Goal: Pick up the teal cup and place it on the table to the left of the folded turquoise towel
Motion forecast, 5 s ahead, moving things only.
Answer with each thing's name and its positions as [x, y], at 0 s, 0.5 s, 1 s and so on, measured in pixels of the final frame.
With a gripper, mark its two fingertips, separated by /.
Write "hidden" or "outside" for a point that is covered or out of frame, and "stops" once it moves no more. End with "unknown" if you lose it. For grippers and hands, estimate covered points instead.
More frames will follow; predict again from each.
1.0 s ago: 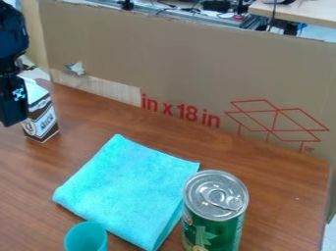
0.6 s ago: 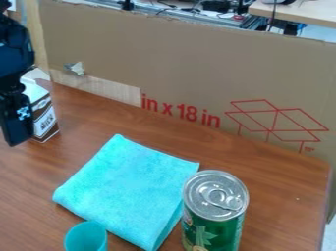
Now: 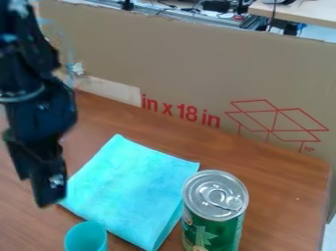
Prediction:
teal cup: [87, 246] [87, 246] [87, 246] [75, 249] [75, 245] [54, 173] [31, 164] [8, 155] [4, 154] stops
black robot gripper: [52, 202]/[28, 177] [86, 233]/[62, 202] [89, 249]/[66, 217] [77, 249]/[69, 245] [68, 228]/[64, 220] [43, 162]/[40, 154] [24, 153]/[22, 146] [4, 144]/[4, 137] [12, 148]/[4, 137] [26, 155]/[9, 140] [41, 161]/[14, 143]

